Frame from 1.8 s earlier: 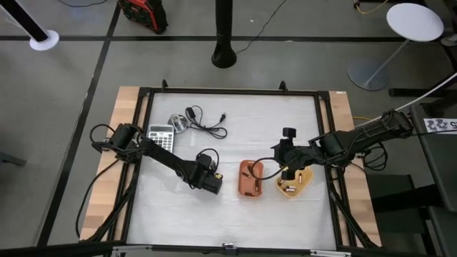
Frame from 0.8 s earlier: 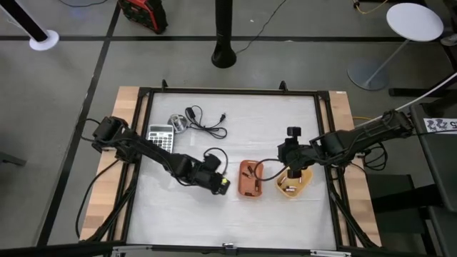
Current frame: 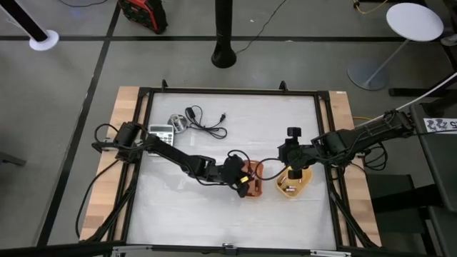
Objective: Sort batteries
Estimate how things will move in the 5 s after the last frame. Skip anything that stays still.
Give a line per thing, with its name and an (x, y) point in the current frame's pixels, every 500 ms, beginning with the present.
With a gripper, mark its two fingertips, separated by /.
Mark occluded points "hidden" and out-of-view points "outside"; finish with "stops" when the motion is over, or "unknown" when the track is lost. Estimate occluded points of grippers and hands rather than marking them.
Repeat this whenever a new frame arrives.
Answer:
silver battery: (252, 172) (266, 167) (287, 176) stops
robot's left gripper: (252, 176)/(253, 178) (264, 170)/(265, 172) (288, 178)/(289, 181) (287, 179)/(287, 182) (286, 179)/(287, 184) (275, 171)/(276, 179) (219, 161)/(220, 168) (206, 163)/(205, 169) (210, 164)/(207, 170) stops
robot's right gripper: (278, 156)/(279, 148) (278, 156)/(279, 148) (279, 156)/(279, 148) (278, 156)/(278, 148) (278, 156)/(278, 148) (278, 156)/(279, 148) (287, 150)/(288, 142) (301, 153)/(300, 146) (297, 154)/(297, 147) (293, 158)/(294, 151) (290, 172)/(288, 165)

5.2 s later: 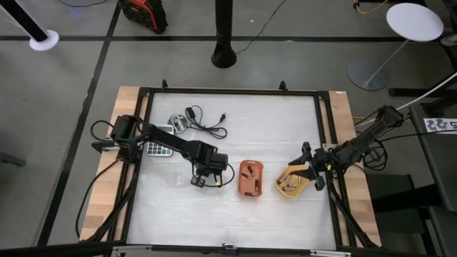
black and copper battery: (257, 186) (257, 186) (257, 186) hidden hidden hidden (242, 189) stops
robot's left gripper: (207, 170)/(207, 172) (212, 180)/(212, 182) (221, 182)/(220, 183) (252, 179)/(251, 181) (259, 180)/(259, 183) (257, 178)/(257, 181) (230, 170)/(229, 173) (215, 164)/(214, 166) (217, 165)/(215, 167) (216, 165)/(214, 167) (215, 168)/(215, 169)
robot's right gripper: (290, 172)/(288, 165) (296, 176)/(293, 168) (291, 165)/(289, 157) (288, 160)/(287, 153) (291, 162)/(289, 155) stops

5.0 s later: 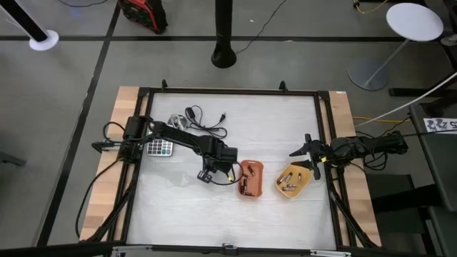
robot's left gripper: (215, 168)/(215, 169) (227, 176)/(227, 176) (255, 177)/(254, 180) (250, 165)/(249, 173) (208, 142)/(207, 151) (183, 143)/(183, 150) (179, 140)/(179, 147) stops
robot's right gripper: (291, 163)/(290, 156) (291, 163)/(290, 156) (291, 163)/(290, 156) (291, 163)/(290, 156) (291, 163)/(290, 156) (291, 163)/(290, 156) (291, 163)/(290, 156) (291, 163)/(290, 156) (289, 155)/(289, 148) (289, 146)/(290, 140) (289, 146)/(290, 140)

